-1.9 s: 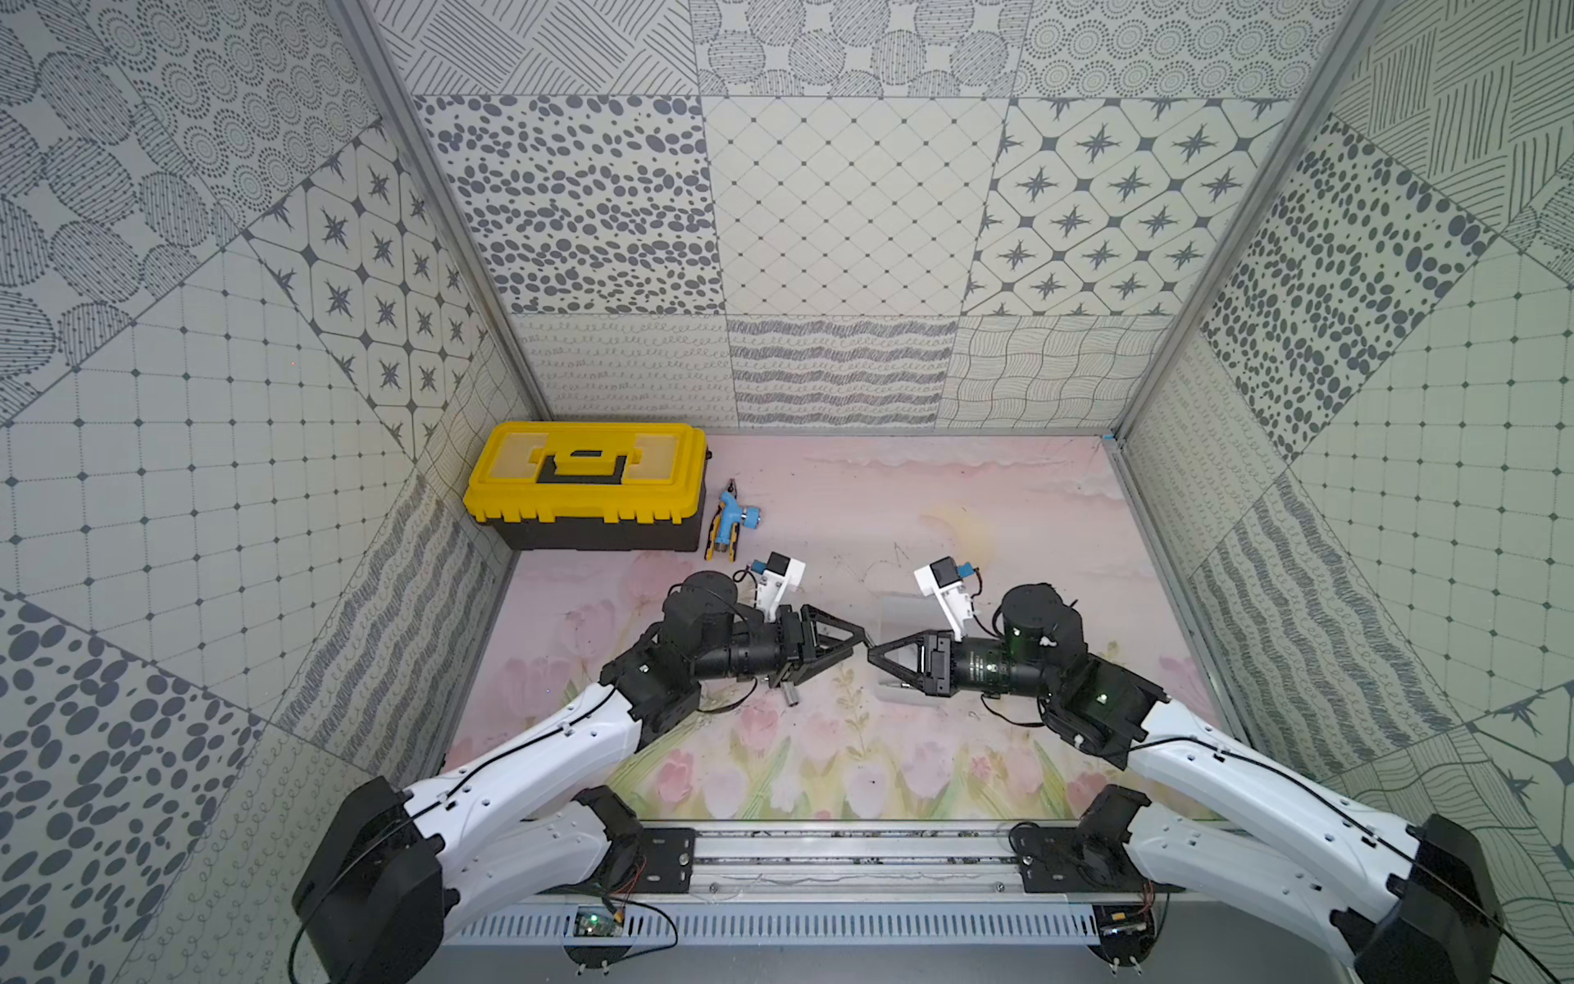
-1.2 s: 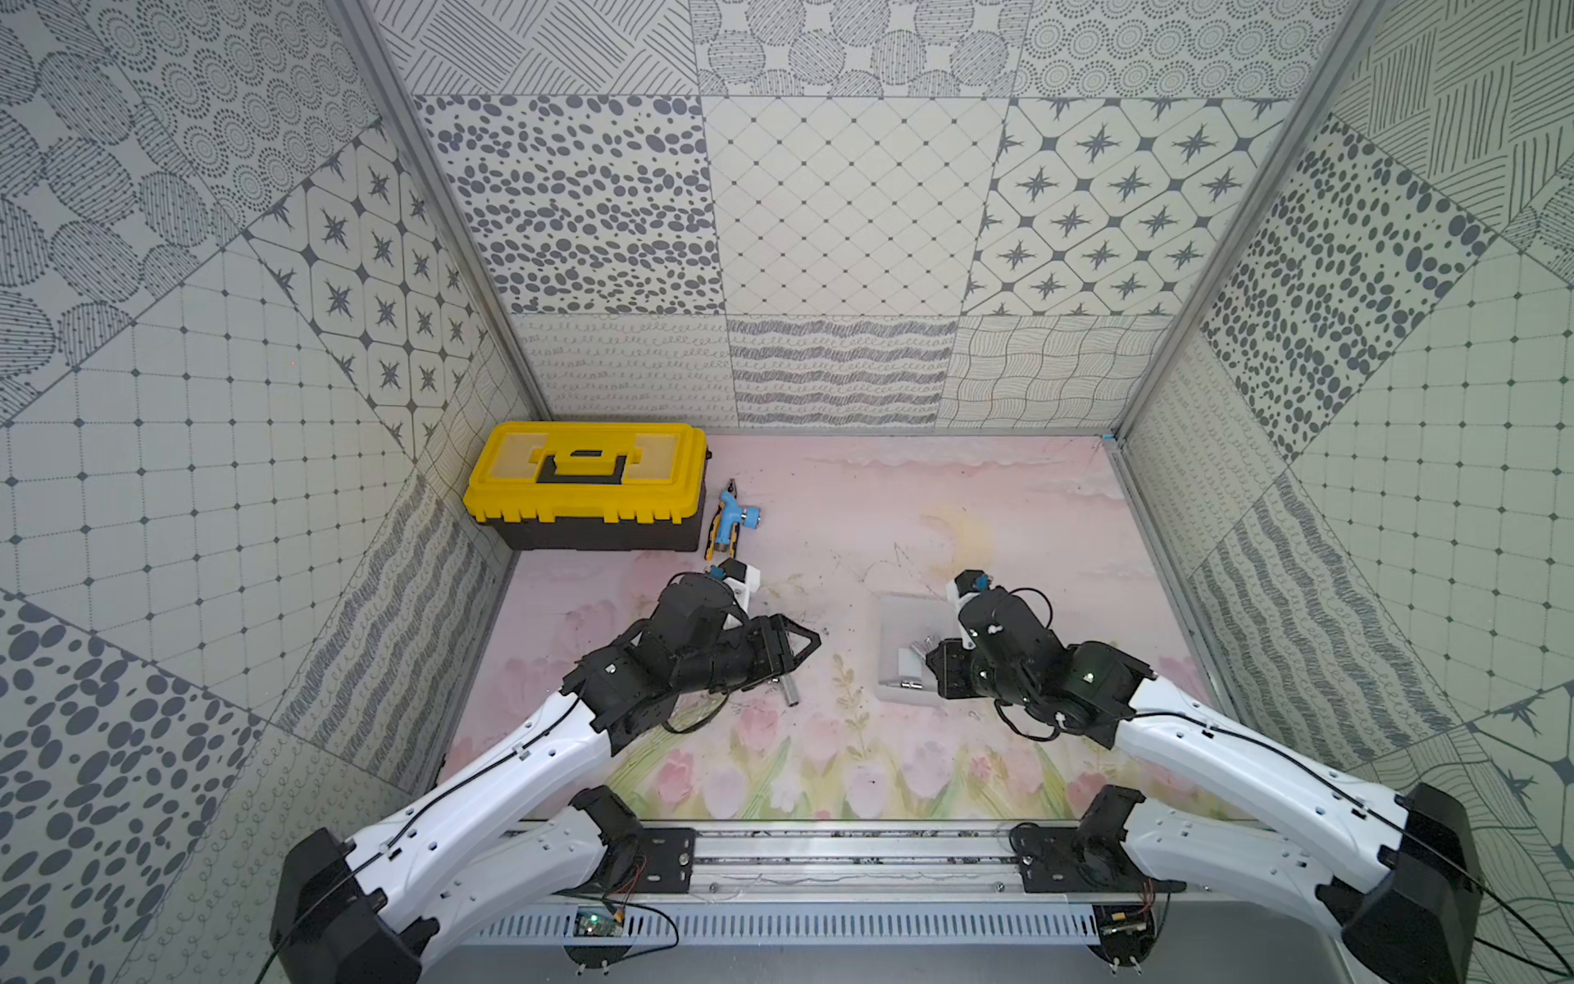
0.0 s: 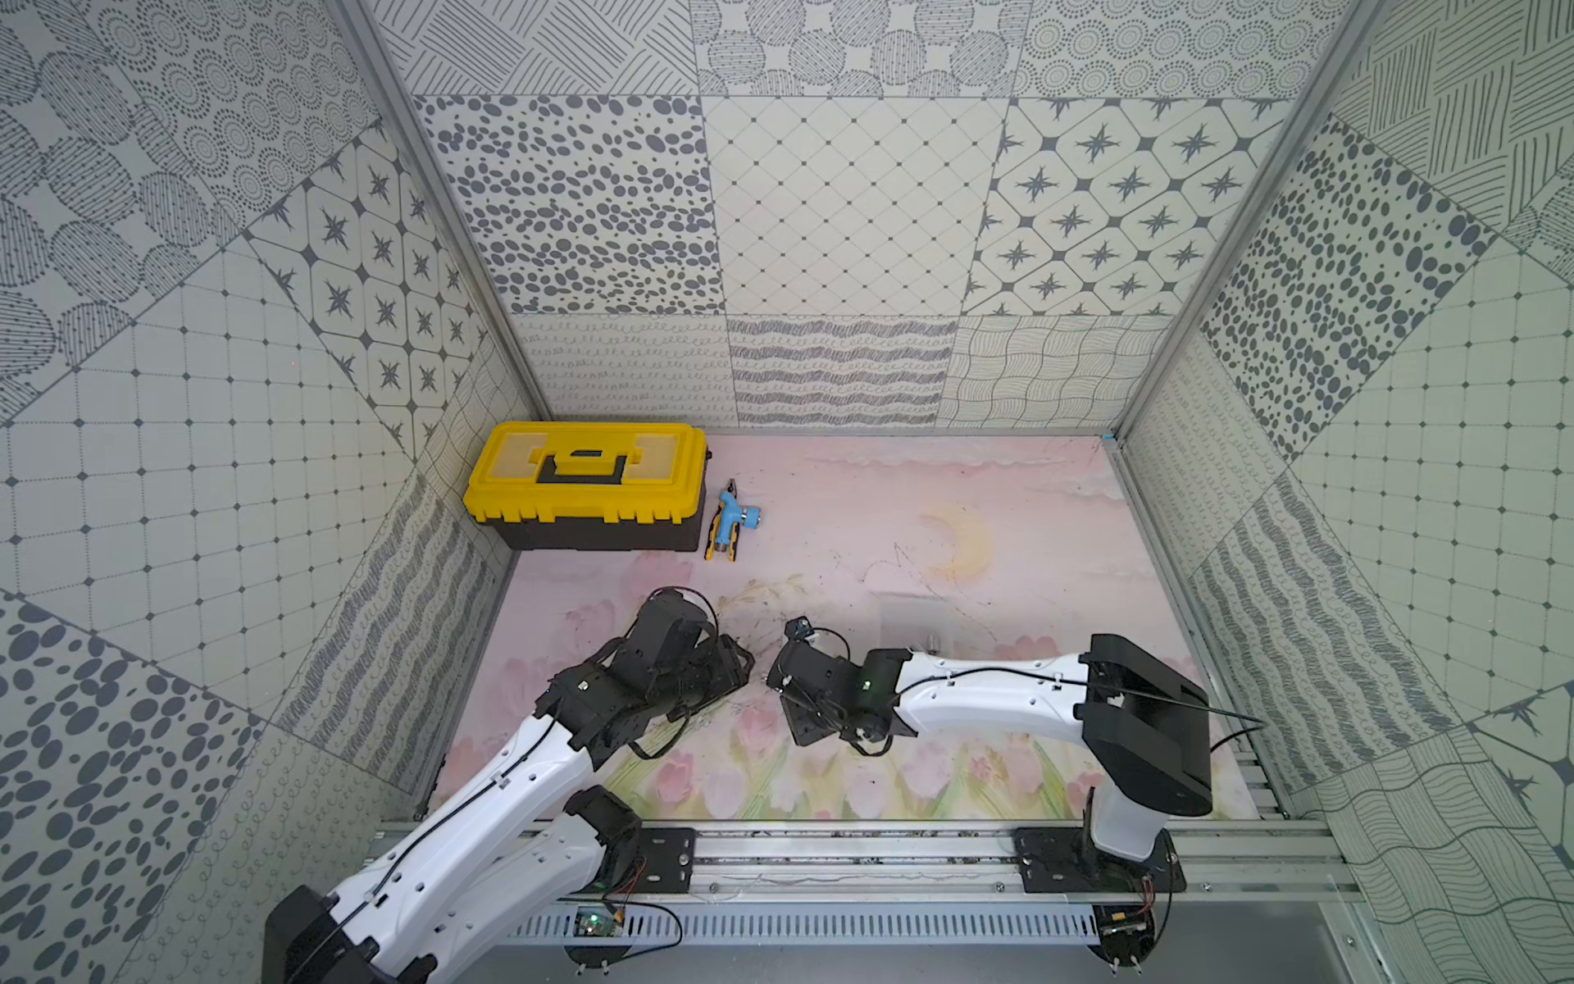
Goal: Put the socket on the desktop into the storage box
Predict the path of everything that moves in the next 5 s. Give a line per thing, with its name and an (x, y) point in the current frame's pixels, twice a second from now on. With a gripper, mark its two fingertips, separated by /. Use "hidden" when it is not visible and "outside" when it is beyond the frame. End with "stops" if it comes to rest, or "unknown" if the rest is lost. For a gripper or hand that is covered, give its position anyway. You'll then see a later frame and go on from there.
long silver socket: hidden hidden hidden (824, 656) (850, 647) (840, 658) (845, 665) (846, 656) (868, 640) (917, 630) hidden
robot's left gripper: (723, 673)/(751, 657) (719, 678)/(747, 660) (720, 681)/(747, 663) (757, 663)/(781, 646) (811, 645)/(826, 632) (837, 645)/(842, 640) (840, 648)/(844, 644) (841, 641)/(844, 636) (818, 633)/(836, 618) (761, 649)/(794, 632) (734, 665)/(768, 646)
robot's right gripper: (790, 712)/(821, 698) (779, 704)/(809, 692) (795, 690)/(807, 685) (814, 664)/(825, 659) (850, 667)/(857, 663) (836, 672)/(841, 668) (845, 663)/(853, 661) (846, 668)/(848, 667) (876, 644)/(883, 643) (916, 640)/(928, 639) (887, 642)/(922, 636)

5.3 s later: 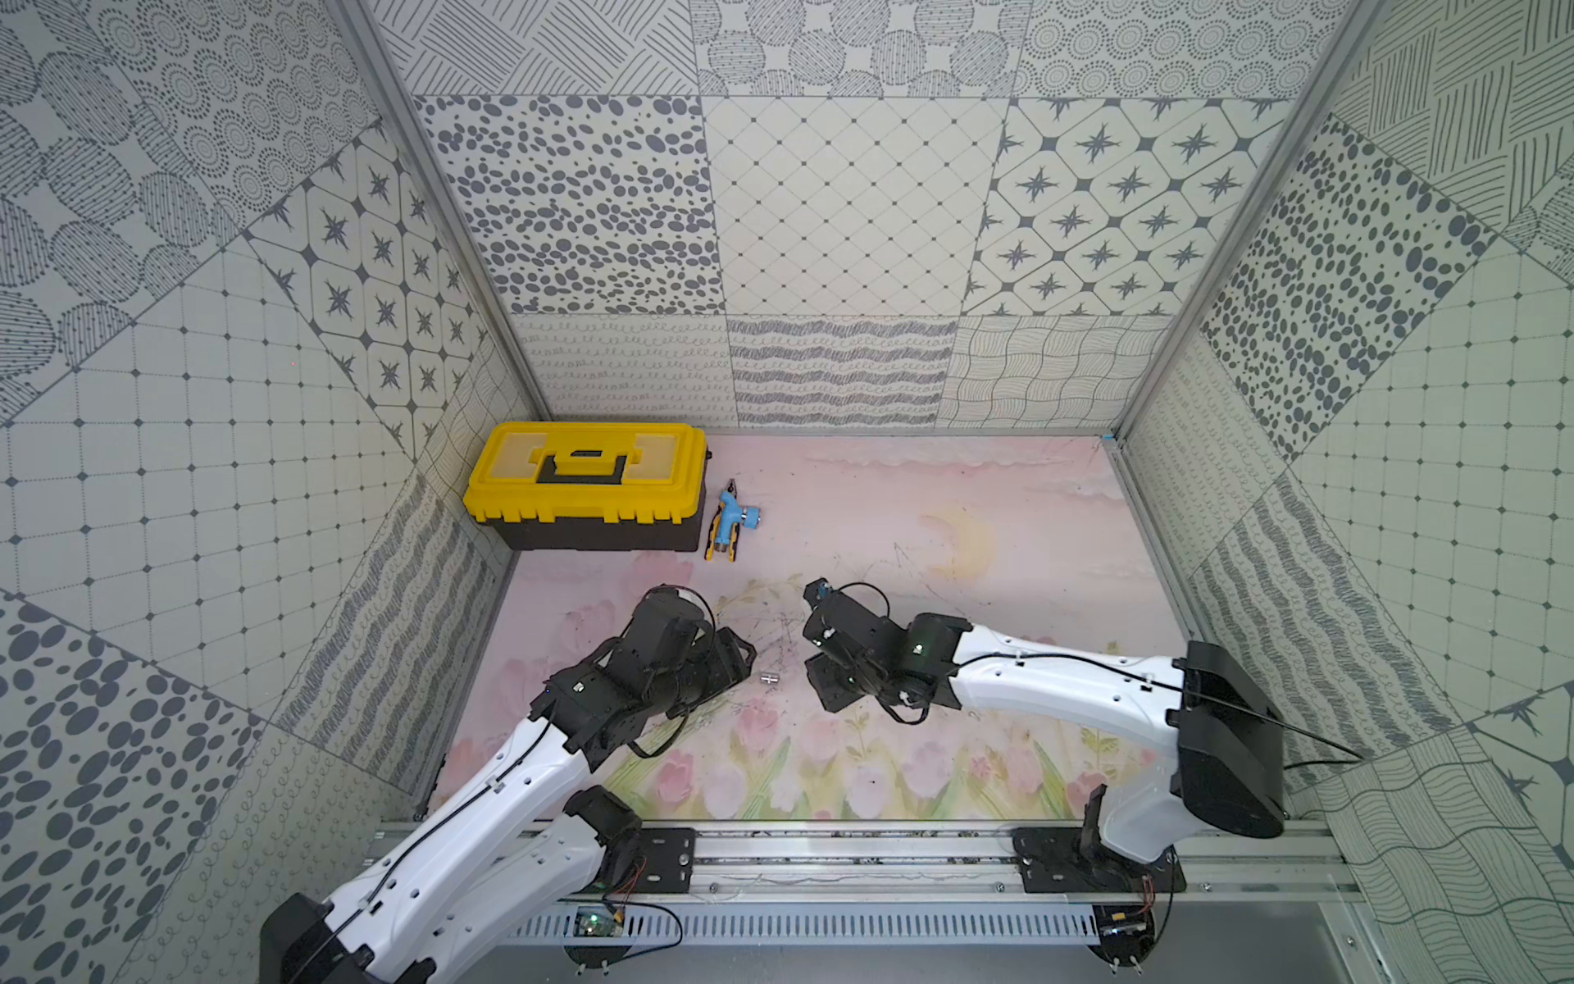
short silver socket: (772, 679) hidden hidden hidden hidden (866, 649) (892, 660) (897, 679) (885, 670) (874, 652) (868, 650)
robot's left gripper: (718, 670)/(753, 649) (693, 688)/(726, 661) (690, 693)/(723, 666) (692, 696)/(725, 670) (699, 696)/(731, 669) (752, 657)/(775, 637) (805, 650)/(825, 636) (795, 660)/(814, 647) (828, 639)/(844, 623) (851, 635)/(864, 620) (865, 643)/(872, 635)
robot's right gripper: (810, 676)/(839, 660) (766, 692)/(789, 673) (763, 691)/(785, 672) (765, 685)/(776, 676) (775, 689)/(784, 682) (821, 662)/(830, 658) (898, 660)/(904, 660) (897, 688)/(904, 688) (890, 680)/(896, 679) (871, 655)/(878, 653) (864, 656)/(871, 654)

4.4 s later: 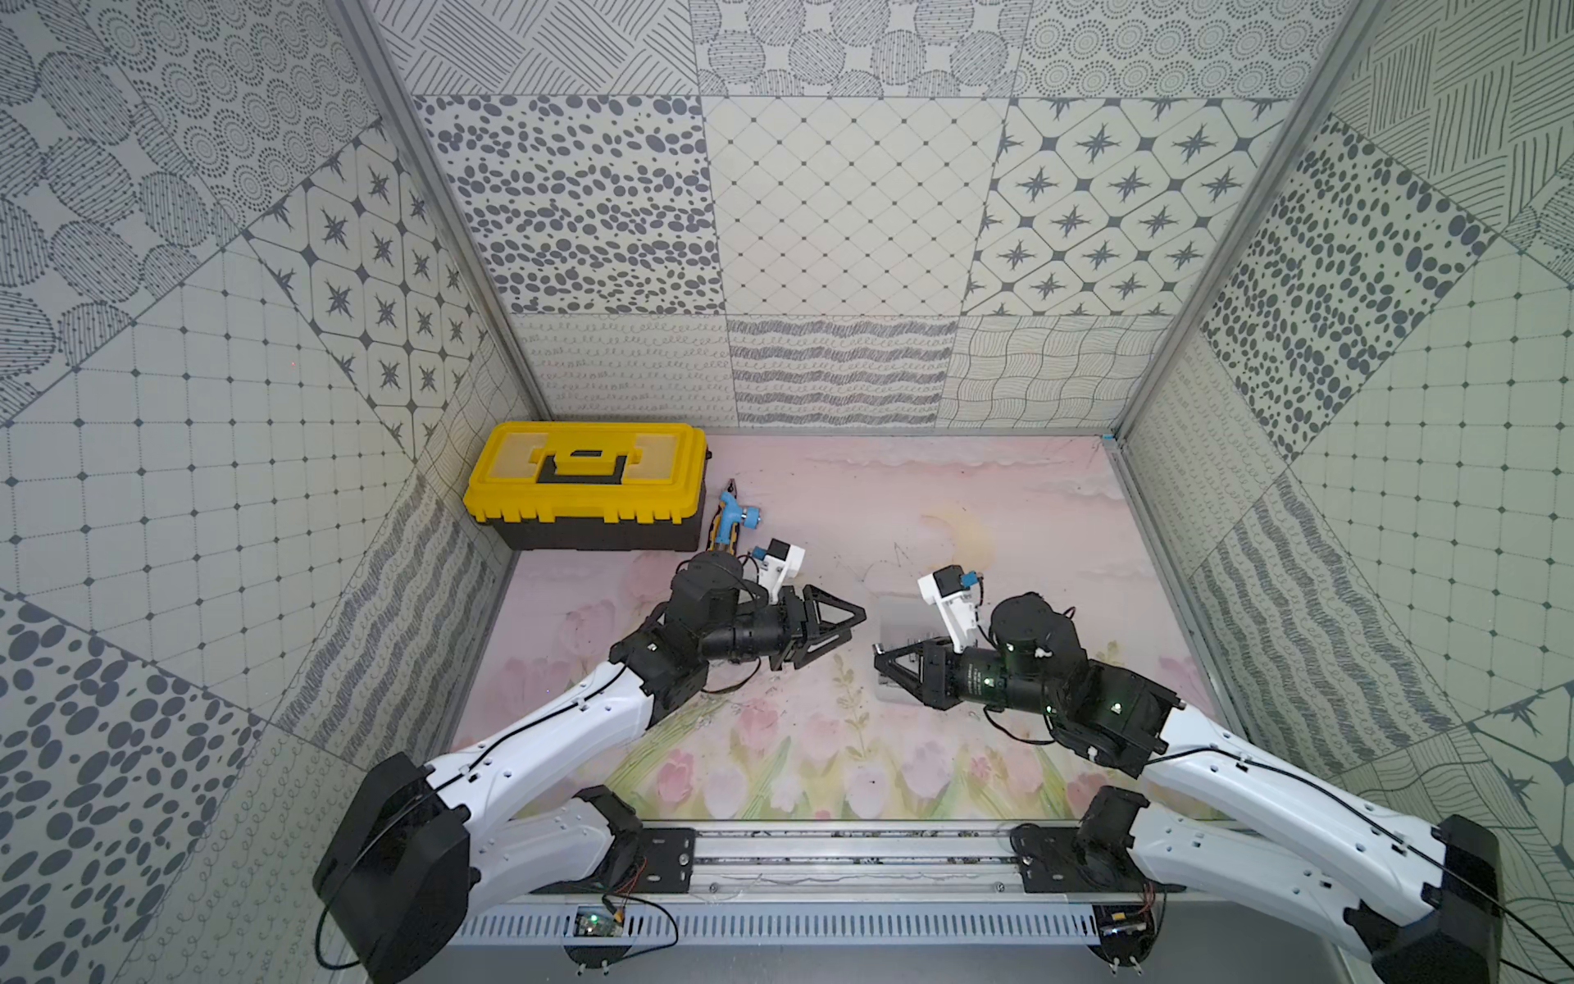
short silver socket: (876, 652) (870, 650) (868, 646) (873, 637) (875, 636) (877, 635) (908, 635) hidden hidden hidden hidden
robot's left gripper: (848, 632)/(861, 617) (862, 643)/(871, 634) (866, 643)/(870, 639) (864, 637)/(868, 632) (868, 634)/(871, 629) (868, 634)/(871, 629) (834, 611)/(853, 599) (735, 620)/(772, 607) (718, 633)/(753, 623) (722, 639)/(752, 631) (727, 644)/(751, 639)
robot's right gripper: (876, 662)/(882, 660) (865, 656)/(872, 654) (862, 657)/(869, 655) (876, 638)/(888, 641) (869, 643)/(877, 645) (866, 647)/(870, 647) (909, 644)/(916, 644) (928, 660)/(945, 662) (910, 656)/(934, 655) (905, 667)/(922, 664) (907, 665)/(924, 663)

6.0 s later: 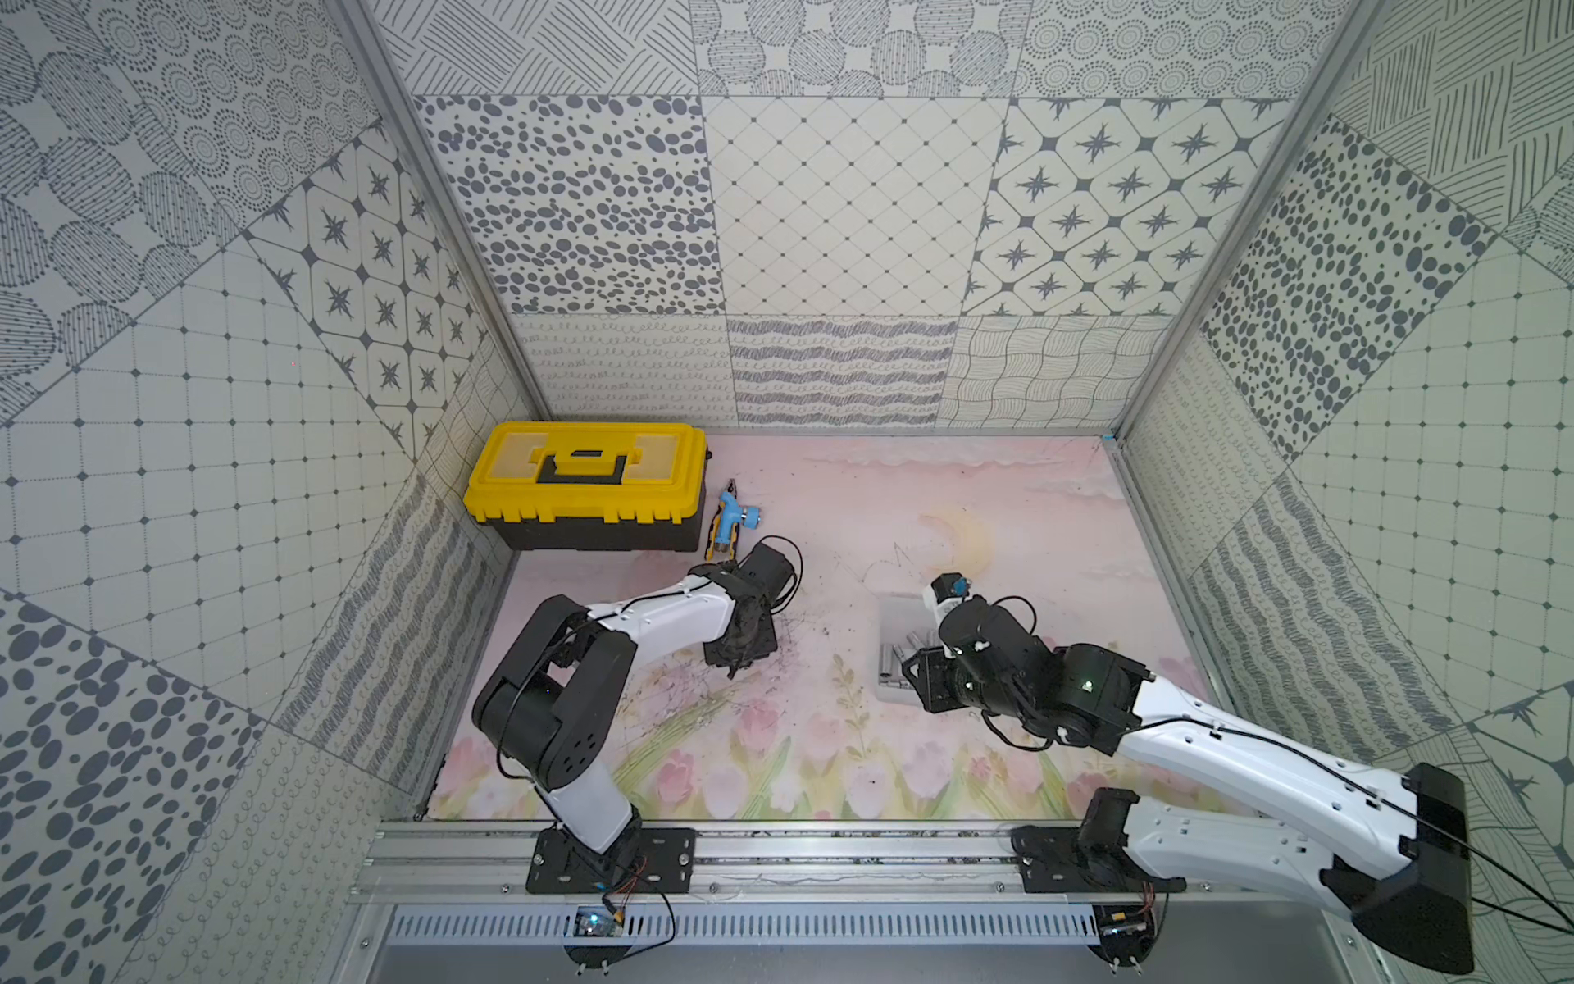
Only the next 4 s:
robot's left gripper: (736, 648)/(755, 644) (792, 630)/(807, 623) (835, 625)/(843, 618) (858, 610)/(867, 604) (910, 613)/(928, 611) (885, 620)/(940, 627) (761, 518)/(829, 521) (608, 609)/(666, 596) (626, 586)/(682, 577)
robot's right gripper: (903, 668)/(918, 665) (862, 661)/(887, 657) (845, 649)/(867, 645) (932, 617)/(966, 622) (1020, 659)/(1066, 676) (1026, 652)/(1082, 673) (1071, 613)/(1140, 643) (1065, 592)/(1123, 616) (1007, 552)/(1063, 555)

